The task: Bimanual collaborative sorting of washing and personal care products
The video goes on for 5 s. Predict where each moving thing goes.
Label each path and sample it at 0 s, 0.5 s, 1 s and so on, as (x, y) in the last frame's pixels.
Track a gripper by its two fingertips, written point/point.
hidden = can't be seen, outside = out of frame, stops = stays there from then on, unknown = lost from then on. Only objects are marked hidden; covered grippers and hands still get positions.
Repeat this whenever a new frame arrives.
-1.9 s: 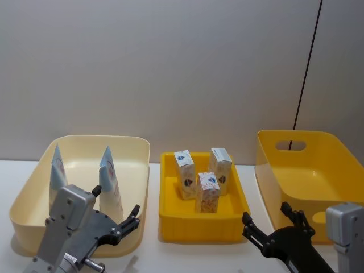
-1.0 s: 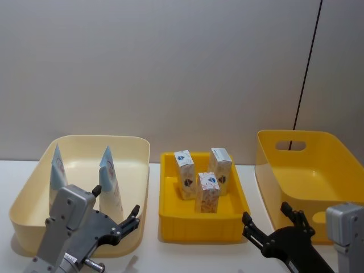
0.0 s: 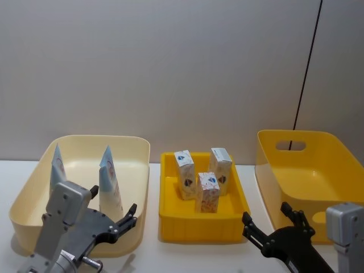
blue and white cleanser tube: (111, 189) (111, 189) (111, 189) (111, 189) (111, 189) (112, 188) (112, 182) (111, 173) (115, 149) (135, 139) (167, 149)
left gripper: (96, 187)/(135, 205) (95, 183)/(133, 199) (93, 179)/(130, 192) (92, 174)/(129, 185) (95, 171)/(126, 180) (103, 172)/(119, 177) (103, 167)/(114, 170) (101, 161)/(110, 161) (102, 139)/(111, 139) (120, 131)/(129, 130) (149, 138)/(160, 139)

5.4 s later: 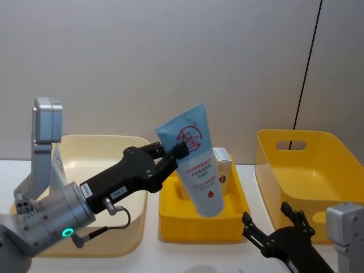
blue and white cleanser tube: (194, 160) (198, 162) (203, 163) (205, 164) (205, 164) (205, 164) (205, 164) (205, 165) (204, 166) (204, 166) (220, 164)
left gripper: (175, 146)/(185, 148) (179, 147)/(190, 150) (183, 148)/(194, 151) (185, 149)/(197, 152) (185, 149)/(197, 152) (185, 149)/(197, 152) (185, 149)/(197, 152) (186, 149)/(197, 152) (186, 149)/(197, 152) (186, 145)/(202, 155) (184, 140)/(208, 159)
right gripper: (246, 214)/(285, 204) (245, 222)/(283, 209) (245, 230)/(280, 214) (248, 235)/(280, 215) (258, 230)/(284, 207) (259, 219)/(282, 193) (234, 213)/(257, 184) (216, 208)/(238, 180) (201, 201)/(223, 180) (197, 197)/(217, 180) (213, 192)/(234, 178)

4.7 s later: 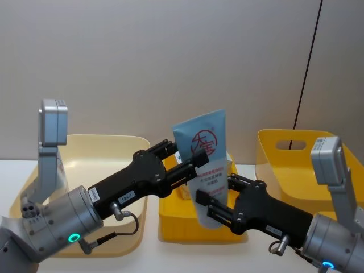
blue and white cleanser tube: (205, 166) (231, 163) (267, 157) (299, 146) (331, 134) (337, 136) (315, 151) (288, 179) (287, 188) stops
left gripper: (185, 143)/(205, 156) (183, 138)/(209, 161) (183, 138)/(209, 161) (183, 138)/(209, 161) (183, 138)/(209, 161) (183, 138)/(209, 161) (183, 138)/(209, 161) (183, 138)/(209, 161) (183, 138)/(209, 161) (180, 141)/(207, 163) (165, 154)/(196, 175)
right gripper: (198, 196)/(218, 180) (224, 189)/(244, 177) (258, 180)/(281, 172) (290, 166)/(314, 162) (322, 152)/(347, 151) (327, 152)/(353, 153) (309, 162)/(337, 162) (298, 165)/(334, 159) (296, 159)/(333, 153) (294, 144)/(332, 137) (284, 154)/(322, 146)

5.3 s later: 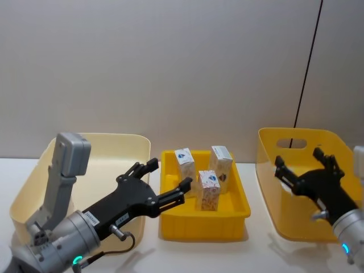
left gripper: (156, 163)/(189, 183) (132, 175)/(168, 195) (109, 183)/(146, 203) (101, 187)/(139, 207) stops
right gripper: (278, 159)/(317, 151) (259, 190)/(298, 181) (248, 209)/(287, 200) (246, 214)/(285, 204) (237, 204)/(275, 195) (225, 192)/(262, 183) (212, 186)/(248, 179) (203, 185)/(238, 179) (201, 186)/(236, 181) (202, 186)/(234, 182) (205, 185)/(230, 182)

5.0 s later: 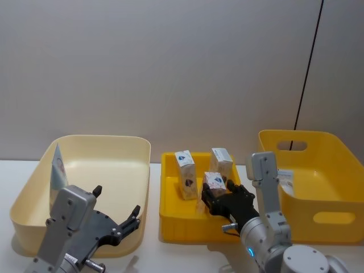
pink floral carton: (210, 195) (211, 194) (216, 180) (237, 148) (277, 131) (324, 128) (351, 136) (345, 157) (339, 188) (338, 204) (337, 206)
right gripper: (205, 185)/(230, 182) (208, 184)/(227, 180) (214, 170)/(232, 165) (235, 138)/(255, 135) (276, 121)/(294, 119) (324, 117)/(338, 118) (350, 123)/(363, 124) (342, 143)/(362, 143) (332, 154)/(363, 154) (325, 155)/(363, 155) (321, 146)/(363, 147)

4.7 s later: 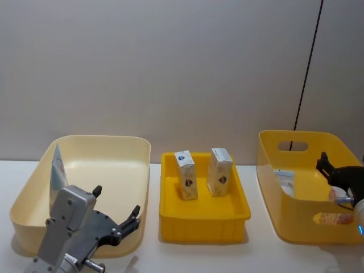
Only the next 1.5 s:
right gripper: (324, 154)/(363, 155) (320, 141)/(362, 142) (300, 156)/(342, 155) (262, 194)/(303, 187)

